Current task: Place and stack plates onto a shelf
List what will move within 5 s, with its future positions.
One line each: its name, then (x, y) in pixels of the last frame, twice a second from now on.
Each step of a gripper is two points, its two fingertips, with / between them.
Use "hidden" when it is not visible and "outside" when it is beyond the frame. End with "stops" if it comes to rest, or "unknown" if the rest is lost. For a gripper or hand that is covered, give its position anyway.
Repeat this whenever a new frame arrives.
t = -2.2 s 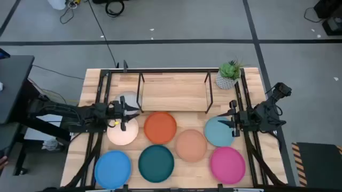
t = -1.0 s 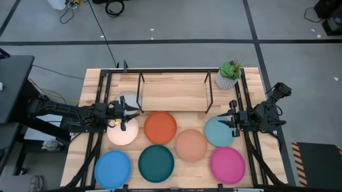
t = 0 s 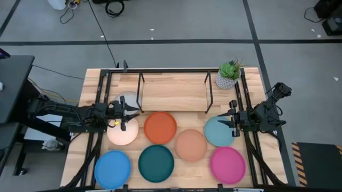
robot's right gripper: (218, 121)/(218, 116) (218, 121)/(218, 116) (219, 119)/(219, 115) (222, 115)/(221, 111) (216, 120)/(215, 116) (201, 133)/(201, 129) (193, 148)/(192, 142) (198, 160)/(197, 153) (203, 161)/(201, 156) (204, 160)/(203, 156) (203, 158)/(203, 157)

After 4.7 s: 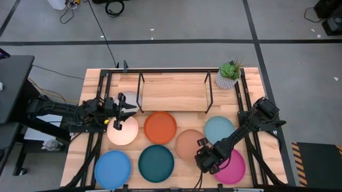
salmon pink plate: (191, 146) (193, 142) (186, 135) (187, 113) (190, 97) (191, 94) stops
robot's left gripper: (137, 107)/(136, 112) (137, 107)/(136, 112) (137, 108)/(137, 113) (138, 108)/(137, 113) (138, 109)/(137, 113) (138, 109)/(137, 113) (138, 109)/(137, 113) (138, 109)/(137, 113) (137, 107)/(136, 112) (137, 104)/(136, 109) (139, 117)/(138, 121)
robot's right gripper: (204, 158)/(203, 156) (201, 157)/(201, 157) (195, 150)/(195, 149) (191, 127)/(191, 127) (190, 111)/(190, 111) (191, 108)/(191, 108) (190, 112)/(190, 109) (180, 131)/(178, 128) (179, 130)/(178, 125) (181, 130)/(181, 127) (184, 124)/(184, 120)

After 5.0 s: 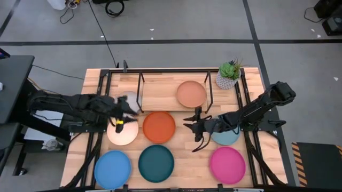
orange plate: (159, 127) (159, 127) (159, 127) (159, 127) (158, 126) (161, 126) (169, 121) (166, 103) (159, 94) stops
robot's left gripper: (139, 117)/(138, 121) (146, 134)/(146, 138) (150, 137)/(149, 141) (148, 136)/(146, 141) (148, 137)/(147, 137) (152, 141)/(152, 141) (162, 140)/(162, 141) (161, 113)/(161, 113) (157, 112)/(157, 112) (156, 111)/(156, 112) (161, 116)/(161, 118)
robot's right gripper: (184, 124)/(184, 120) (188, 126)/(188, 122) (187, 127)/(187, 124) (187, 129)/(187, 125) stops

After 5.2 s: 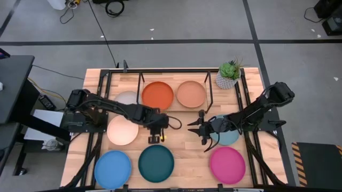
light gray plate: (127, 103) (127, 103) (127, 103) (127, 103) (127, 103) (125, 102) (124, 96) (122, 85) (138, 85) (167, 91) (187, 95)
robot's left gripper: (161, 129)/(161, 131) (141, 132)/(142, 134) (134, 128)/(134, 128) (128, 115)/(129, 116) (128, 111)/(130, 116) (129, 115)/(129, 115) (126, 113)/(126, 113) (129, 99)/(129, 100) (149, 95)/(149, 95) (171, 106)/(171, 106) (178, 108)/(178, 108)
robot's right gripper: (188, 129)/(187, 125) (186, 127)/(186, 123) (185, 127)/(185, 123) (185, 128)/(185, 124) (187, 131)/(186, 127) (188, 133)/(187, 130) (188, 133)/(187, 130) (188, 133)/(187, 129) (188, 133)/(187, 129) (190, 136)/(189, 132) (194, 146)/(193, 142)

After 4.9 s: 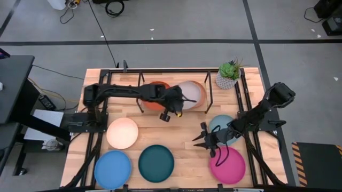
light gray plate: (186, 95) (190, 95) (193, 95) (192, 95) (191, 94) stops
robot's left gripper: (178, 108)/(178, 109) (181, 107)/(180, 107) (184, 105)/(184, 105) (183, 104)/(182, 104) (181, 103)/(181, 103) (182, 101)/(180, 104) (192, 99)/(191, 103) (193, 95)/(192, 99) (171, 126)/(170, 129) (160, 140)/(159, 144) (164, 144)/(163, 148)
robot's right gripper: (194, 145)/(192, 141) (195, 147)/(194, 143) (196, 148)/(195, 144) (197, 148)/(196, 144) (197, 147)/(196, 143) (197, 147)/(196, 143) (197, 146)/(196, 142) (197, 146)/(196, 142) (195, 140)/(194, 136) (190, 133)/(189, 130) (188, 133)/(187, 130)

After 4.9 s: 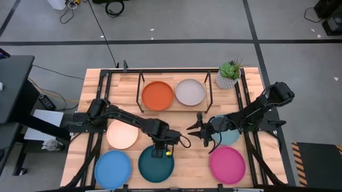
dark teal plate: (156, 163) (156, 163) (154, 161) (163, 131) (166, 111) (163, 104) (159, 98) (158, 95) stops
robot's left gripper: (162, 143)/(161, 147) (161, 146)/(161, 148) (160, 143)/(160, 143) (166, 114)/(166, 114) (165, 87)/(165, 87) (159, 78)/(159, 78) (157, 78)/(157, 79) (165, 79)/(165, 83) (161, 108)/(161, 112) (165, 131)/(164, 136) (150, 140)/(150, 145)
robot's right gripper: (188, 134)/(187, 130) (188, 134)/(187, 130) (188, 134)/(187, 130) (189, 137)/(188, 133) (187, 140)/(186, 136) (187, 140)/(186, 136) (187, 141)/(186, 137) (187, 139)/(186, 135) (187, 135)/(186, 131) stops

